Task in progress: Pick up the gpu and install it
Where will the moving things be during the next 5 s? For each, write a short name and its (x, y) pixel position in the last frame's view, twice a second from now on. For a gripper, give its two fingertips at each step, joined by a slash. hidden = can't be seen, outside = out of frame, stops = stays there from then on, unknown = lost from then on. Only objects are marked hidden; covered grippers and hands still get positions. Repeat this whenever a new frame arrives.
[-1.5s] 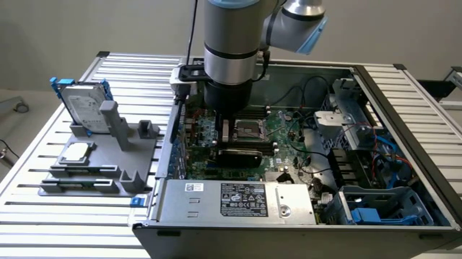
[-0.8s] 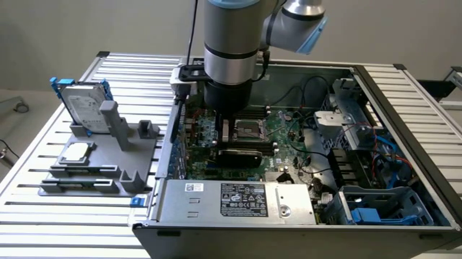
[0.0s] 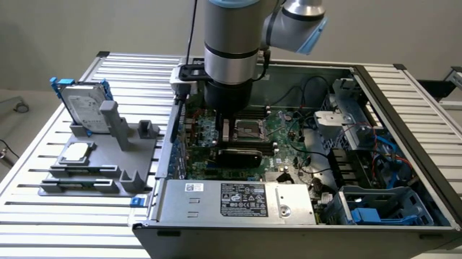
gripper: (223, 144)/(223, 144) (222, 139)/(222, 139) (221, 138)/(221, 139) (217, 139)/(217, 139) (211, 139)/(211, 139) (206, 139)/(206, 139) (201, 139)/(201, 140) (198, 140)/(198, 140) (196, 142)/(196, 142) (194, 141)/(194, 142) (192, 141)/(192, 141)

